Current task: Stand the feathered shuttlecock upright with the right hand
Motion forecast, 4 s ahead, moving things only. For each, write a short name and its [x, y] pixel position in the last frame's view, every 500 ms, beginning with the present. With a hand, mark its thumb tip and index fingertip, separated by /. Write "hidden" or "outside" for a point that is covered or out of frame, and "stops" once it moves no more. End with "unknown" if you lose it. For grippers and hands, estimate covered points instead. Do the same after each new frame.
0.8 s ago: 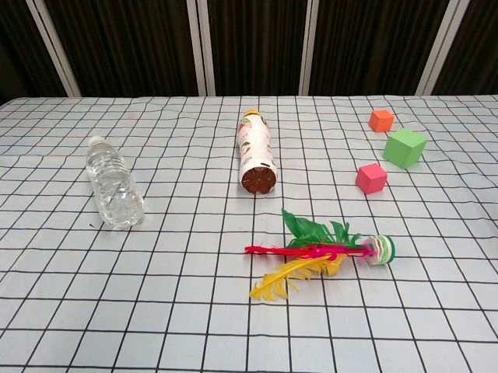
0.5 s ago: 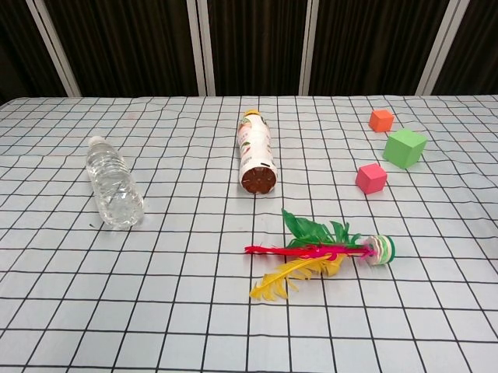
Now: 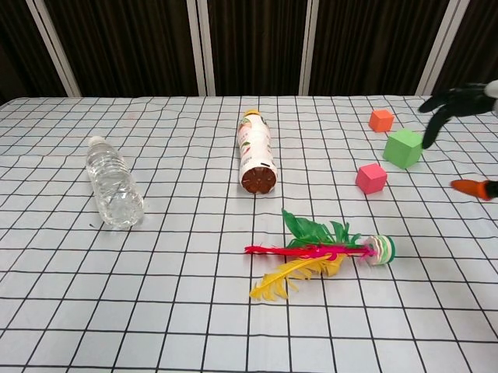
colorful feathered shuttlecock: [321, 253] [321, 253] [321, 253] [321, 253] [321, 253] [321, 255] [323, 256] [338, 227] [381, 204]
five-fingered robot hand: [452, 184]/[425, 147] [328, 225]/[314, 204] [296, 229]/[286, 212] [289, 231]/[282, 215] [285, 221]/[282, 220] [285, 217]/[283, 224] [286, 217]/[285, 228] [324, 182]/[321, 191] [391, 134]/[387, 146]

